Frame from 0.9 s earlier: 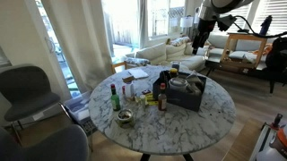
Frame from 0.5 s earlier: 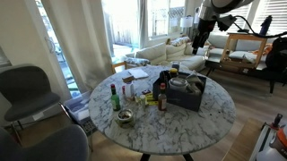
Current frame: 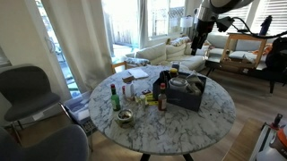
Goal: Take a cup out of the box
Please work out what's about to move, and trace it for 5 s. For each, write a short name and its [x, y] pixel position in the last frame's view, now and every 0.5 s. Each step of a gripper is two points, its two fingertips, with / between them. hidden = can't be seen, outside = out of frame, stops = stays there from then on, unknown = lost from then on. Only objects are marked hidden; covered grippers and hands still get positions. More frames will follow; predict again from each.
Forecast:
clear plastic cup: [178, 89] [178, 89] [178, 89] [178, 89] [178, 89] [178, 89] [178, 89] [178, 89] [178, 88] [178, 87] [177, 77]
gripper: [199, 49]/[193, 55] [191, 62]/[189, 67] [190, 68]/[188, 74] [184, 72]/[185, 79] [179, 73]/[180, 80] [177, 78]/[177, 82] [178, 83]/[178, 83] [178, 82]/[178, 85] [180, 83]/[180, 86] [180, 83]/[180, 84] [178, 75]/[178, 75]

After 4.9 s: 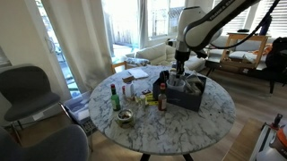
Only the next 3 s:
clear plastic cup: [175, 80] [183, 69] [180, 79] [169, 96] [160, 106] [157, 108] [157, 109]
gripper: [177, 77]/[178, 78] [187, 63]/[187, 64] [188, 68]/[189, 69] [176, 95]/[177, 95] [163, 103]/[163, 103] [158, 102]/[163, 108] [150, 87]/[159, 98]

